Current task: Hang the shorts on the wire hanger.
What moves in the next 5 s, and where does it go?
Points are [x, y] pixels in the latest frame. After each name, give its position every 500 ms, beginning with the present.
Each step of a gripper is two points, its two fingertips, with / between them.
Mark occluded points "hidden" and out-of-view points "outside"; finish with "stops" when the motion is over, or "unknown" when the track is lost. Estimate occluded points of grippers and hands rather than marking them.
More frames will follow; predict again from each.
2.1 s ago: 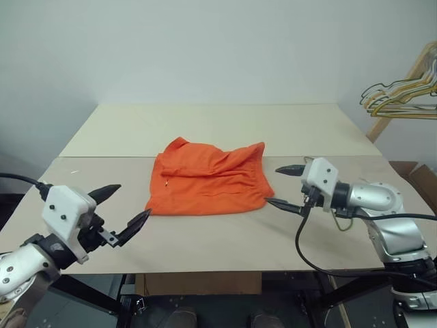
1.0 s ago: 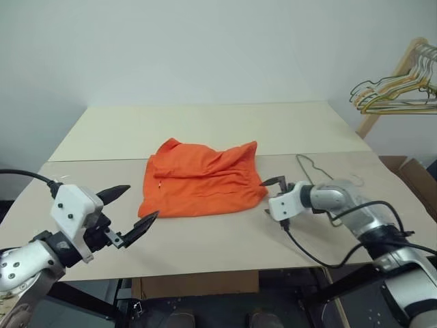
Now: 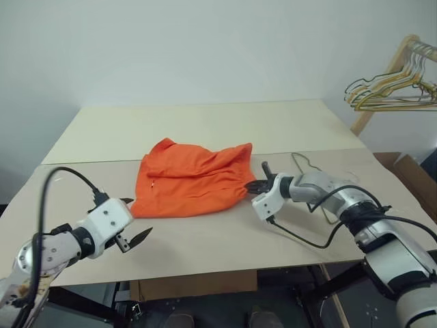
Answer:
orange shorts: [193, 181] [193, 183] [192, 182] [188, 208] [181, 156] [180, 133] [187, 167] [194, 201] [195, 222] [197, 232] [195, 234]
olive wire hanger: [318, 185] [315, 184] [308, 180] [310, 181] [310, 181] [305, 179] [299, 177] [292, 175] [298, 176] [302, 178] [302, 178]
left gripper: [135, 200]/[153, 227] [142, 204]/[148, 221] [145, 208]/[147, 211] [129, 244]/[131, 249] [112, 141]/[114, 145] [113, 105]/[114, 109] [129, 182]/[130, 187] [144, 259]/[145, 264] [139, 275]/[136, 301] [143, 232]/[145, 271] [163, 170]/[179, 204]
right gripper: [244, 185]/[246, 189] [246, 184]/[247, 188] [245, 185]/[247, 189] [259, 201]/[262, 206] [256, 130]/[257, 135] [252, 107]/[253, 111] [256, 156]/[258, 160] [260, 205]/[262, 210] [266, 217]/[270, 234] [287, 205]/[283, 230] [314, 181]/[300, 202]

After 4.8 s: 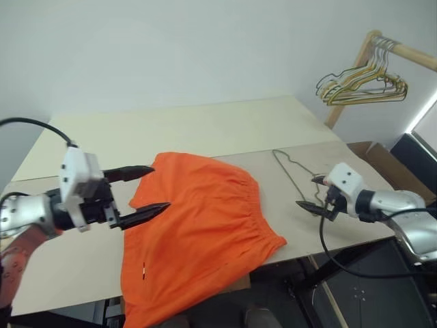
orange shorts: [196, 234] [194, 234] [190, 235] [189, 236] [187, 237] [184, 239] [183, 240] [185, 238] [190, 236] [196, 233] [197, 231]
olive wire hanger: [303, 178] [300, 178] [296, 179] [268, 171] [240, 163] [225, 148] [220, 142] [210, 143] [200, 150] [203, 153] [205, 154]
left gripper: [155, 169]/[171, 204] [175, 173]/[193, 205] [179, 176]/[193, 208] [174, 163]/[189, 193] [170, 149]/[186, 178] [175, 155]/[190, 180] [178, 161]/[191, 184] [182, 179]/[185, 186] [170, 184]/[171, 189] stops
right gripper: [311, 180]/[295, 202] [317, 182]/[307, 202] [319, 189]/[314, 197] [299, 170]/[297, 176] [280, 151]/[279, 156] [270, 135]/[271, 139] [267, 128]/[268, 132] [259, 127]/[259, 135] [257, 136]/[256, 166] [247, 148]/[251, 179] [243, 161]/[244, 172]

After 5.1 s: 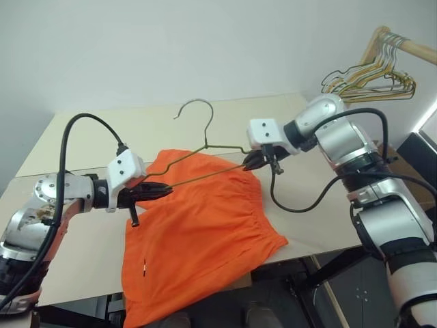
olive wire hanger: [206, 154] [230, 159] [308, 182] [321, 209] [312, 207] [303, 203] [291, 204] [282, 205] [272, 197] [252, 175] [232, 153]
left gripper: [172, 187]/[173, 191] [169, 182]/[175, 199] [162, 179]/[172, 213] [169, 185]/[179, 222] [169, 190]/[179, 227] [169, 187]/[180, 224] [171, 184]/[181, 222] [172, 179]/[182, 217] [177, 177]/[185, 214] [180, 162]/[183, 197] [182, 147]/[182, 180]
right gripper: [242, 163]/[242, 169] [262, 176]/[261, 181] [323, 218]/[323, 222] [335, 253]/[333, 256] [328, 253]/[328, 257] [316, 246]/[315, 250] [305, 245]/[305, 247] [301, 247]/[300, 249] [284, 234]/[284, 238] [276, 209]/[275, 213] [267, 184]/[267, 188]

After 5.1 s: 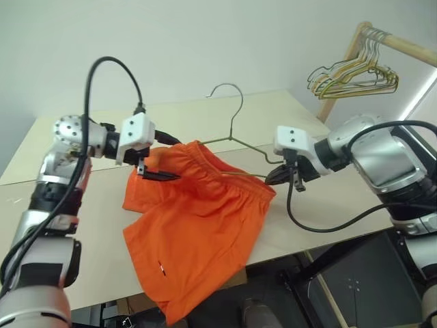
orange shorts: [196, 222] [194, 223] [192, 224] [191, 225] [190, 225] [190, 225] [193, 225] [207, 226] [214, 227] stops
olive wire hanger: [228, 149] [224, 149] [220, 147] [216, 144] [215, 144] [214, 145] [212, 147] [206, 161] [206, 167] [210, 169] [212, 171]
left gripper: [183, 144]/[182, 177] [186, 153]/[185, 177] [185, 162]/[185, 175] [183, 171]/[185, 174] [183, 172]/[185, 176] [182, 174]/[184, 178] [180, 177]/[182, 180] [172, 187]/[174, 191] [167, 192]/[169, 195] [171, 191]/[173, 194] [173, 192]/[176, 195]
right gripper: [266, 179]/[265, 183] [280, 171]/[275, 180] [297, 160]/[287, 174] [315, 149]/[300, 169] [294, 178]/[284, 191] [267, 191]/[264, 198] [256, 194]/[256, 198] [275, 183]/[274, 187] [279, 178]/[277, 184] [275, 172]/[269, 187] [283, 159]/[277, 183]

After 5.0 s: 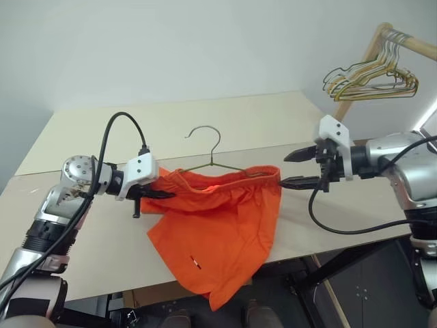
orange shorts: [215, 225] [211, 227] [207, 230] [206, 230] [206, 230] [205, 229] [205, 228] [207, 228] [209, 228] [211, 226] [217, 222]
olive wire hanger: [212, 171] [210, 174] [207, 177] [209, 177] [211, 178] [214, 180] [218, 184] [222, 185] [223, 188] [223, 184] [226, 172]
left gripper: [173, 192]/[176, 195] [172, 193]/[174, 196] [169, 193]/[172, 196] [164, 183]/[166, 197] [159, 172]/[159, 200] [148, 181]/[152, 189] [146, 180]/[149, 184] [146, 179]/[149, 184] [145, 177]/[148, 182] [147, 174]/[148, 185] [145, 167]/[145, 192]
right gripper: [283, 159]/[277, 183] [248, 161]/[243, 178] [208, 166]/[205, 174] [208, 171]/[207, 175] [211, 173]/[210, 176] [215, 174]/[214, 178] [222, 178]/[222, 181] [228, 180]/[226, 183] [228, 183]/[227, 187] [226, 179]/[225, 183] [226, 166]/[225, 170]

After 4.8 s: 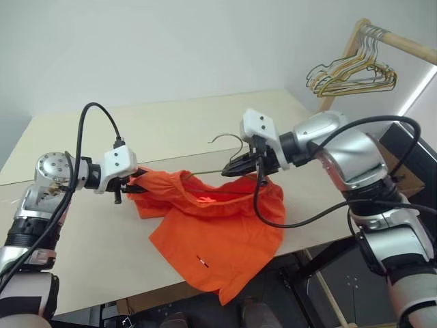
orange shorts: [214, 225] [221, 217] [218, 217] [217, 216] [218, 216] [219, 215] [218, 215] [218, 212] [220, 208] [274, 186] [351, 165]
olive wire hanger: [223, 176] [231, 165] [225, 165] [220, 165] [220, 164] [220, 163] [221, 162] [228, 158] [238, 150] [322, 144] [416, 136]
left gripper: [148, 172]/[149, 191] [141, 160]/[140, 194] [165, 172]/[166, 188] [179, 178]/[181, 182] [177, 179]/[180, 182] [176, 178]/[178, 182] [176, 178]/[178, 182] [175, 158]/[180, 171] [173, 124]/[185, 153] [183, 112]/[198, 144] [193, 108]/[209, 140]
right gripper: [222, 171]/[221, 175] [231, 158]/[231, 162] [224, 158]/[223, 162] [223, 155]/[222, 162] [245, 138]/[242, 156] [278, 131]/[272, 159] [267, 156]/[259, 186] [264, 169]/[257, 189] [267, 179]/[264, 187] [322, 170]/[320, 177] [392, 149]/[391, 157]

